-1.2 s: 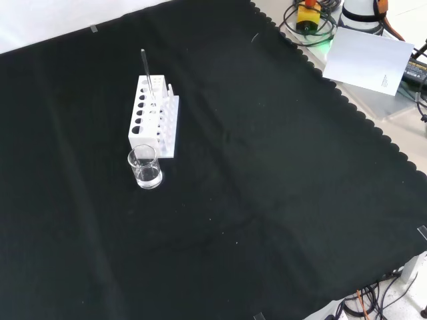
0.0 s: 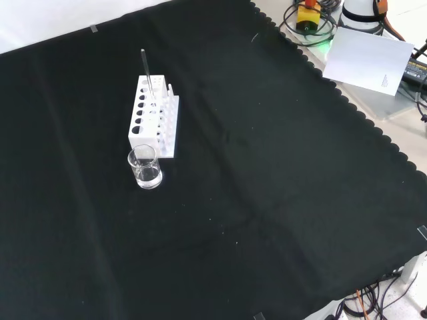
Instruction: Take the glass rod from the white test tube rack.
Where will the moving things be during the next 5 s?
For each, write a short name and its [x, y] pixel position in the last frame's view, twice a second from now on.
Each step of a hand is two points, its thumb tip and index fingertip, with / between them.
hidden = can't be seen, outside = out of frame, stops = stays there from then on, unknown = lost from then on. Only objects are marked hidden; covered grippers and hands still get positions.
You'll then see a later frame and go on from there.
white robot hand: outside outside outside outside outside [109, 15]/[147, 15] [113, 25]/[148, 23] [118, 39]/[148, 36] [123, 50]/[148, 48] [127, 60]/[150, 57] [130, 63]/[153, 61]

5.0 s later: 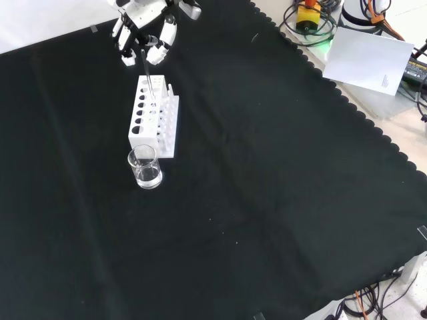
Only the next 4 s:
glass rod: [149, 85] [149, 85] [149, 85] [151, 85] [153, 85] [153, 85] [151, 84] [147, 69] [150, 64]
white robot hand: [130, 63]/[153, 61] [133, 63]/[155, 61] [137, 63]/[157, 61] [135, 63]/[156, 61] [143, 60]/[154, 61] [144, 64]/[154, 65] [141, 59]/[151, 59] [138, 42]/[148, 42] [141, 36]/[152, 36]

